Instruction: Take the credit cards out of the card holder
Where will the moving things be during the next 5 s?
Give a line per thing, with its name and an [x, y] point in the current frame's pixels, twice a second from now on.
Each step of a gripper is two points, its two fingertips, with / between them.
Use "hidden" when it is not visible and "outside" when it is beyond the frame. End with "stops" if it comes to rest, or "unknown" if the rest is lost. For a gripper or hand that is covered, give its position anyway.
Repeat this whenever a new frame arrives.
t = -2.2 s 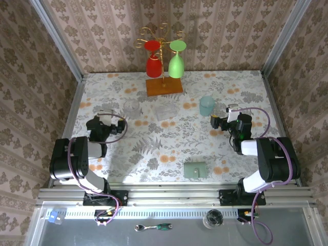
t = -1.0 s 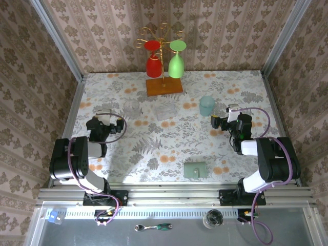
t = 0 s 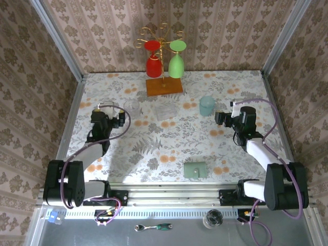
green card holder: [195, 170] [195, 170] [195, 170] [195, 170] [195, 170] [194, 168] [188, 159] [187, 156] [188, 152] stops
robot's left gripper: [102, 110]/[120, 111] [116, 109]/[134, 109] [128, 120]/[143, 119] [144, 127]/[156, 125] [153, 132]/[166, 130] [153, 132]/[165, 130] [148, 131]/[161, 128] [144, 135]/[158, 132] [145, 137]/[157, 134] [164, 132]/[170, 131] [175, 135]/[180, 134]
robot's right gripper: [218, 112]/[234, 111] [210, 116]/[222, 116] [199, 134]/[209, 137] [190, 152]/[201, 156] [191, 174]/[204, 178] [186, 173]/[199, 177] [179, 165]/[192, 168] [179, 155]/[192, 158] [179, 148]/[192, 151] [182, 160]/[195, 163] [185, 151]/[196, 156]

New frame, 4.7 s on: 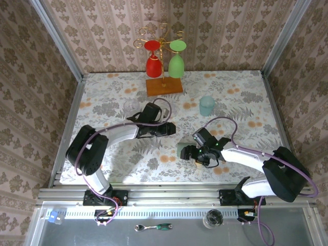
green card holder: [188, 150] [186, 150] [183, 148] [175, 150] [166, 151] stops
robot's left gripper: [170, 132]/[175, 131] [177, 135]/[182, 134] [177, 142]/[183, 140] [169, 147]/[174, 145] [156, 151]/[162, 149] [154, 151]/[160, 148] [158, 145]/[164, 143] [155, 147]/[159, 145] [148, 149]/[152, 146] stops
robot's right gripper: [183, 157]/[195, 161] [186, 150]/[196, 155] [186, 147]/[192, 150] [178, 147]/[183, 149] [165, 144]/[169, 146] [170, 135]/[175, 136] [173, 138]/[178, 139] [171, 146]/[175, 146] [165, 149]/[169, 149] stops

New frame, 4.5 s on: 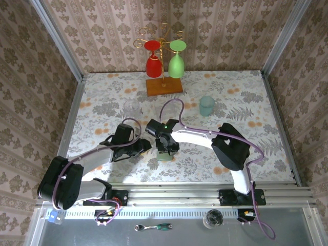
robot's left gripper: [147, 149]/[151, 147] [148, 150]/[152, 147] [154, 150]/[158, 148] [161, 147]/[161, 147] [161, 149]/[161, 149] [160, 150]/[160, 150] [160, 149]/[161, 149] [161, 149]/[162, 148] [162, 147]/[164, 146] [162, 144]/[165, 143] [162, 142]/[165, 141]
robot's right gripper: [164, 150]/[169, 150] [165, 150]/[169, 150] [168, 150]/[168, 150] [168, 150]/[168, 150] [170, 149]/[170, 149] [179, 147]/[179, 147] [183, 148]/[183, 148] [181, 150]/[185, 150] [177, 147]/[181, 148] stops

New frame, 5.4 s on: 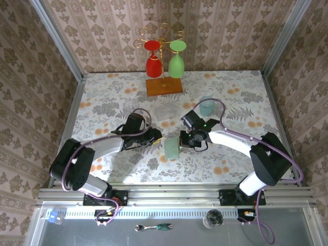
robot's left gripper: [160, 138]/[162, 136] [152, 134]/[154, 132] [150, 135]/[152, 133] [158, 144]/[160, 143] [158, 145]/[159, 145] [157, 147]/[158, 147] [156, 147]/[157, 146] [155, 149]/[156, 148] [154, 150]/[155, 149] [154, 148]/[154, 148] [155, 145]/[155, 145]
robot's right gripper: [182, 144]/[182, 144] [178, 141]/[178, 141] [173, 139]/[173, 139] [186, 141]/[186, 141] [192, 148]/[192, 148] [191, 149]/[191, 149] [188, 145]/[188, 145] [191, 144]/[191, 144] [194, 145]/[196, 145] [194, 144]/[200, 143] [186, 139]/[194, 138]

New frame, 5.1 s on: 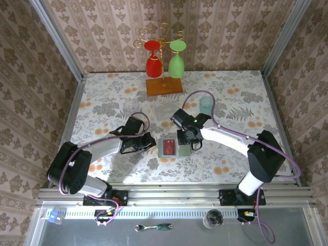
robot's left gripper: [155, 145]/[155, 145] [155, 145]/[156, 144] [155, 144]/[156, 144] [155, 144]/[156, 144] [156, 142]/[158, 142] [163, 144]/[164, 143] [165, 145]/[165, 145] [165, 146]/[165, 146] stops
robot's right gripper: [183, 140]/[190, 139] [179, 147]/[193, 145] [180, 149]/[197, 146] [179, 150]/[197, 148] [180, 148]/[196, 146] [172, 144]/[184, 144] [171, 145]/[176, 145] stops

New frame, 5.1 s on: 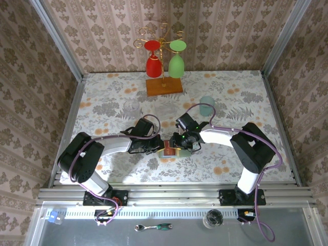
red credit card: [170, 148] [171, 148] [172, 148] [172, 148] [172, 148] [172, 148] [172, 148] [173, 147] [176, 143] [178, 138] [180, 134]
robot's right gripper: [171, 146]/[175, 147] [173, 145]/[176, 146] [176, 144]/[179, 145] [178, 145]/[181, 146] [176, 145]/[179, 146] [175, 146]/[177, 147] [174, 146]/[176, 146] [176, 146]/[176, 146] [183, 145]/[183, 145] [185, 143]/[185, 143] [182, 127]/[182, 127]

